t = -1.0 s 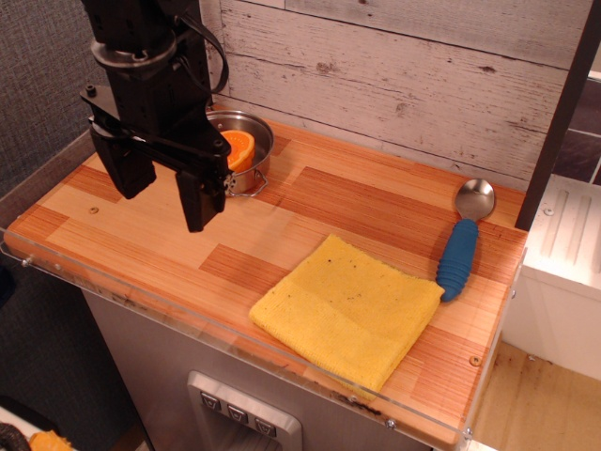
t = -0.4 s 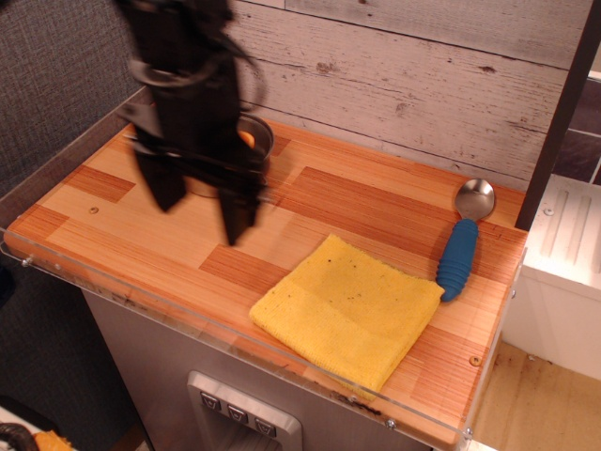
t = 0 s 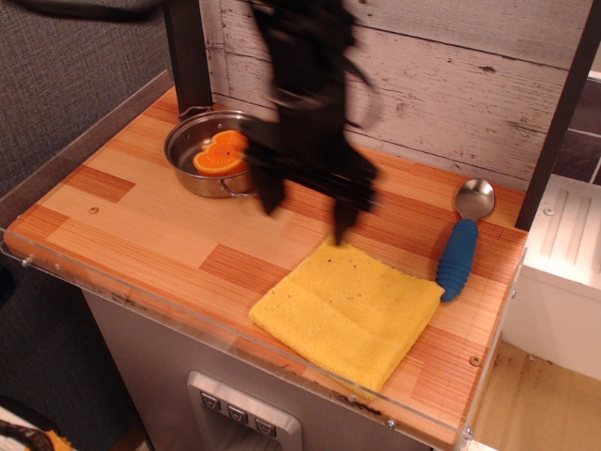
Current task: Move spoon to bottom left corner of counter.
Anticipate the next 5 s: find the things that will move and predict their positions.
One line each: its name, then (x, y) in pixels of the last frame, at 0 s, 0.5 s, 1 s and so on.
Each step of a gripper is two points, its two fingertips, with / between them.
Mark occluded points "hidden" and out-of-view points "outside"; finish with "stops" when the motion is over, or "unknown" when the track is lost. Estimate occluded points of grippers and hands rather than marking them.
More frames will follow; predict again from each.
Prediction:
spoon with blue handle: (464, 240) (464, 240) (464, 240) (464, 240) (465, 240) (444, 183) (332, 142) (172, 145) (91, 134) (89, 155) (90, 179)
black robot gripper: (269, 211)/(339, 241) (373, 221)/(447, 246) (407, 238)/(481, 262) (419, 257)/(487, 280) (437, 269)/(477, 282) (417, 206)/(460, 216) (298, 148)/(335, 162) (132, 143)/(162, 161) (53, 137)/(82, 148) (50, 162)/(78, 174) (53, 196)/(79, 207)

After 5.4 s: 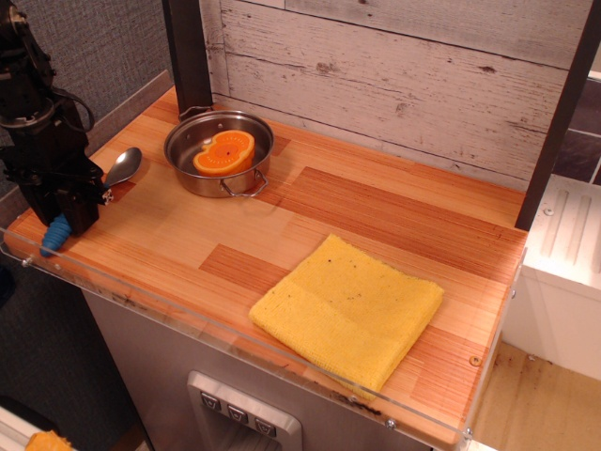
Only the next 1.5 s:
black robot gripper: (54, 223)/(80, 233) (43, 207)/(96, 224) (47, 143)/(113, 161) (82, 142)/(145, 162)

